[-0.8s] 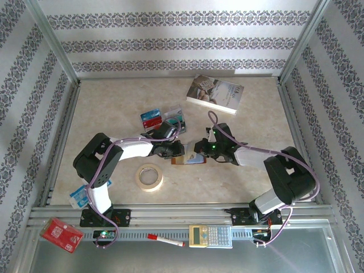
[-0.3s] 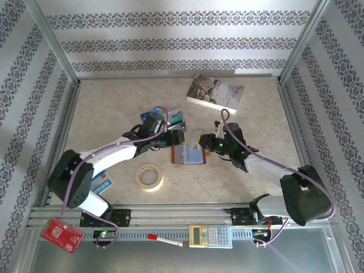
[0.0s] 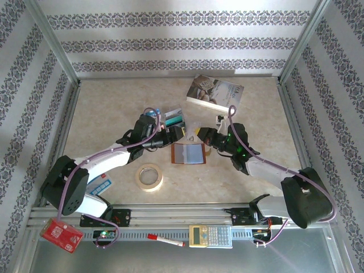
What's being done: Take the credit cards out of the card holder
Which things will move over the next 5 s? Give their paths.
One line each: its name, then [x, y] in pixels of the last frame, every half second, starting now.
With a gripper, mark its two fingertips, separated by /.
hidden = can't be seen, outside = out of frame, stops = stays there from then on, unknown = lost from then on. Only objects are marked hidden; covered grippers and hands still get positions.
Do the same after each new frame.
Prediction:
white patterned credit card: [192, 131] [192, 121] [192, 120] [190, 117] [184, 113] [177, 108] [173, 109] [173, 111] stops
robot's left gripper: [174, 138]/[184, 134] [184, 128]/[189, 125] [188, 123]/[189, 122] [185, 121]/[185, 121] [164, 119]/[164, 119] [171, 110]/[171, 110] [170, 110]/[170, 110] [170, 112]/[170, 112] [169, 109]/[169, 109] [168, 111]/[168, 112] [167, 109]/[168, 112]
robot's right gripper: [196, 131]/[196, 131] [195, 121]/[195, 121] [195, 119]/[195, 119] [199, 119]/[200, 124] [202, 127]/[206, 135] [208, 134]/[218, 144] [212, 137]/[223, 147] stops

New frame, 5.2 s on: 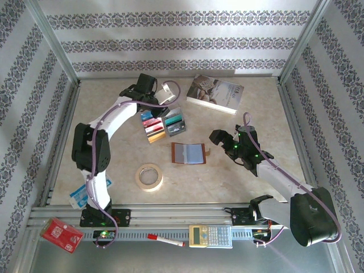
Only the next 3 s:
robot's left gripper: [165, 107]/[168, 111] [133, 94]/[153, 101] [93, 119]/[116, 112] [87, 138]/[107, 130] [101, 133]/[121, 130] [103, 126]/[123, 124] [110, 126]/[129, 127]
robot's right gripper: [211, 136]/[223, 147] [214, 129]/[228, 138] [240, 110]/[261, 117] [256, 133]/[277, 140] [245, 128]/[265, 132] [241, 124]/[261, 127] [241, 123]/[261, 126]

